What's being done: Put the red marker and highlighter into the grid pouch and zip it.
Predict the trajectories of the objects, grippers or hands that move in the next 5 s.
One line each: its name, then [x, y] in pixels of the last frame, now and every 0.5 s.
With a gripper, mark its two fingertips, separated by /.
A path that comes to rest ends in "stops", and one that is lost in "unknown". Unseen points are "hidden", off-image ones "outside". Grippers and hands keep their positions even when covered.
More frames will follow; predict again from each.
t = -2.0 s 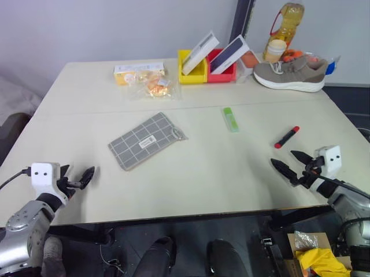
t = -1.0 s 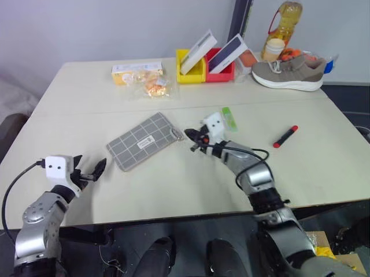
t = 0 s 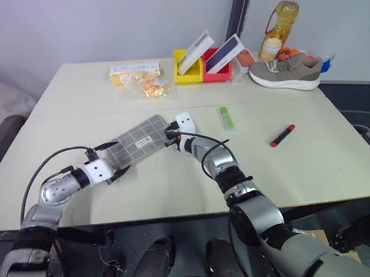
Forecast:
grey grid pouch: [139, 141] [138, 136] [149, 136] [166, 132] [166, 132] [167, 132] [167, 133] [166, 133] [161, 133] [161, 137] [166, 141]
left gripper: [118, 142]/[130, 166] [131, 146]/[128, 155] [142, 145]/[141, 151] [153, 141]/[154, 145] [153, 141]/[155, 145] [154, 141]/[155, 145] [155, 141]/[156, 145] [156, 142]/[158, 145] [155, 143]/[157, 147] [151, 146]/[152, 151] [157, 152]/[157, 158]
right gripper: [165, 132]/[166, 130] [164, 133]/[166, 131] [173, 122]/[187, 114] [191, 132]/[208, 125] [194, 133]/[205, 127] [193, 134]/[204, 128] [194, 134]/[200, 129] [188, 135]/[191, 132] [179, 139]/[184, 134] [195, 142]/[207, 131] [194, 138]/[200, 132]

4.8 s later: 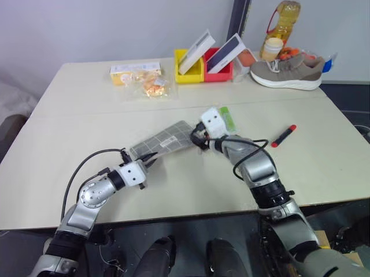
grey grid pouch: [165, 141] [166, 141] [166, 140] [167, 139] [175, 135] [174, 130] [169, 126] [168, 124] [168, 123] [170, 125] [180, 138]
green highlighter: [227, 119] [227, 119] [227, 119] [227, 119] [227, 119] [227, 119] [227, 119] [218, 123] [203, 129] [201, 131] [197, 147]
left gripper: [158, 152]/[157, 158] [156, 151]/[156, 157] [156, 151]/[155, 156] [156, 149]/[156, 154] [160, 145]/[161, 150] [158, 140]/[160, 144] [155, 136]/[158, 139] [154, 134]/[156, 138] [153, 133]/[155, 136] [155, 134]/[158, 137] [167, 148]/[168, 152]
right gripper: [190, 136]/[196, 129] [198, 143]/[205, 137] [203, 147]/[208, 142] [198, 148]/[201, 145] [168, 148]/[171, 147] [178, 143]/[186, 136] [211, 133]/[223, 124] [217, 133]/[227, 126] [209, 141]/[217, 133] [206, 142]/[214, 135] [204, 156]/[209, 147]

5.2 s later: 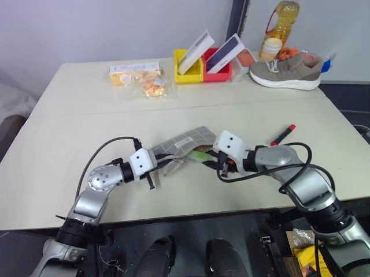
grey grid pouch: [185, 144] [186, 138] [188, 123] [191, 125] [190, 128] [190, 129] [193, 130] [201, 138] [205, 130] [204, 114] [204, 113]
green highlighter: [195, 155] [191, 140] [193, 122] [197, 123] hidden hidden [198, 126] hidden [210, 133] hidden hidden
red and black marker: [283, 136] [283, 136] [287, 137] [283, 134] [246, 133] [222, 133] [217, 136] [209, 140] [198, 140] hidden hidden
left gripper: [173, 155]/[172, 159] [166, 144]/[170, 148] [172, 134]/[176, 136] [176, 136]/[179, 138] [173, 135]/[176, 138] [171, 135]/[174, 138] [174, 138]/[177, 141] [180, 144]/[182, 148] [182, 138]/[184, 142] [182, 119]/[185, 122] [183, 119]/[186, 121]
right gripper: [202, 163]/[206, 152] [215, 144]/[230, 123] [271, 139]/[287, 128] [279, 137]/[287, 136] [251, 140]/[256, 135] [232, 143]/[235, 136] [227, 145]/[230, 137] [218, 144]/[220, 134] [207, 142]/[213, 121] [193, 136]/[206, 122] [189, 131]/[196, 124]

